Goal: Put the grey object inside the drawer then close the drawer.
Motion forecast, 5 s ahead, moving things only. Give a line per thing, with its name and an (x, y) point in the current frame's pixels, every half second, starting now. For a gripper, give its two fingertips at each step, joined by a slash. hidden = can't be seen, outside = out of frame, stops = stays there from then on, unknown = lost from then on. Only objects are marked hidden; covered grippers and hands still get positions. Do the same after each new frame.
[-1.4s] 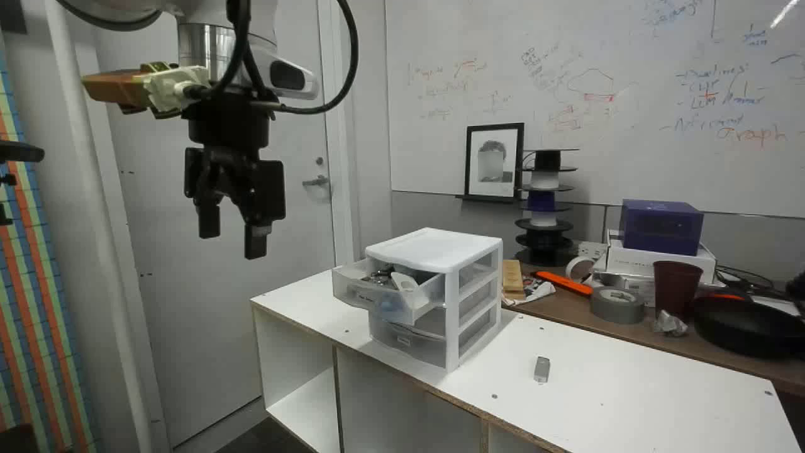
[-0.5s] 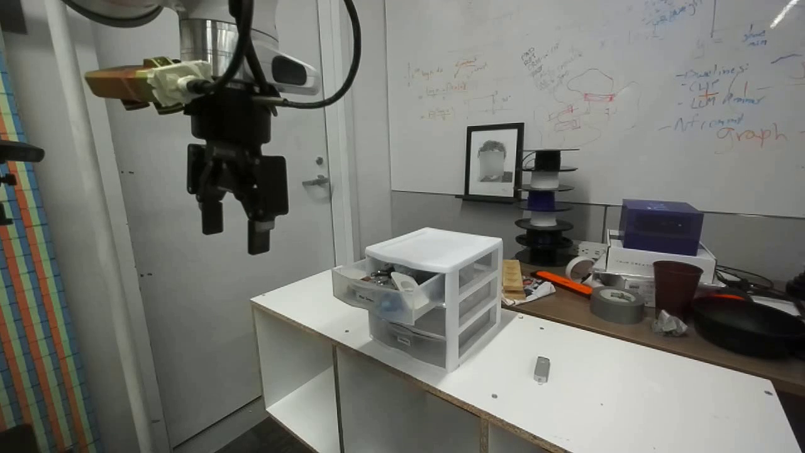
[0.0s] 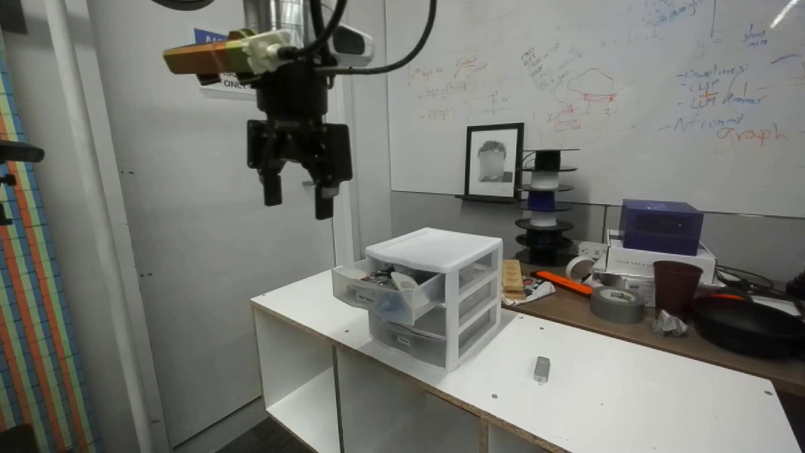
small grey block: (542, 369) (542, 369) (542, 369) (542, 369) (542, 369) (542, 369) (542, 369) (549, 373) (552, 370) (550, 307) (495, 241)
gripper: (324, 218)/(276, 207) (443, 231)/(393, 215) (550, 283)/(486, 262) (557, 333)/(497, 310) (570, 349)/(509, 330) (582, 372)/(520, 351) (569, 379)/(527, 364) (561, 373)/(548, 369) (560, 374)/(547, 369) (568, 312)/(554, 309) (510, 233)/(497, 232)

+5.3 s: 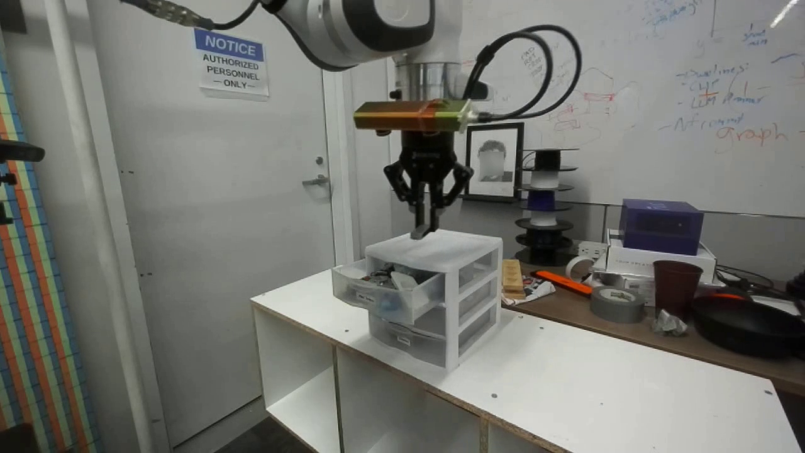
small grey block: (420, 232) (351, 268) (350, 261) (370, 246) (378, 256) (379, 271) stops
gripper: (435, 231)/(424, 230) (364, 268)/(353, 266) (360, 256)/(350, 255) (386, 233)/(376, 232) (390, 250)/(379, 249) (398, 261)/(365, 260) (405, 254)/(355, 252) (387, 248)/(344, 237) (384, 247)/(370, 241) (393, 265)/(362, 252) (397, 275)/(355, 259)

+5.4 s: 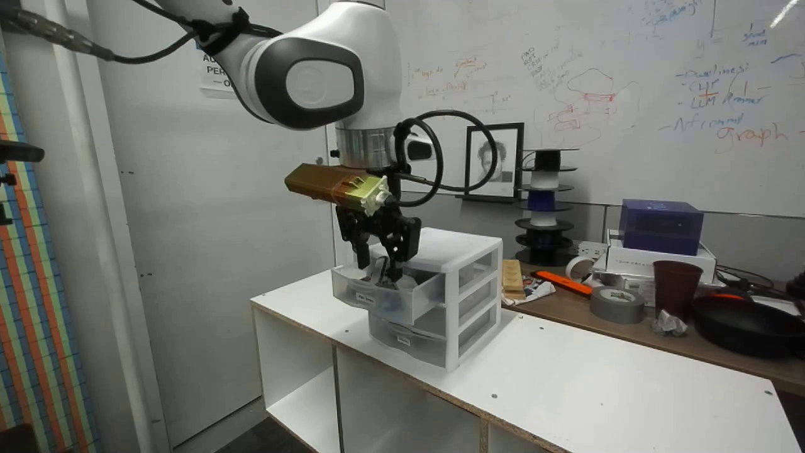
translucent plastic drawer: (395, 286) (395, 286) (395, 286) (395, 286) (395, 286) (395, 286) (395, 286) (400, 283) (416, 275) (429, 267) (430, 266)
gripper: (396, 279)/(364, 268) (391, 281)/(382, 277) (393, 278)/(382, 275) (400, 242)/(378, 238) (391, 226)/(344, 219) (352, 288)/(305, 273) (365, 317)/(330, 306) (363, 310)/(356, 307) (378, 303)/(372, 301) (402, 291)/(396, 289) (403, 295)/(389, 290)

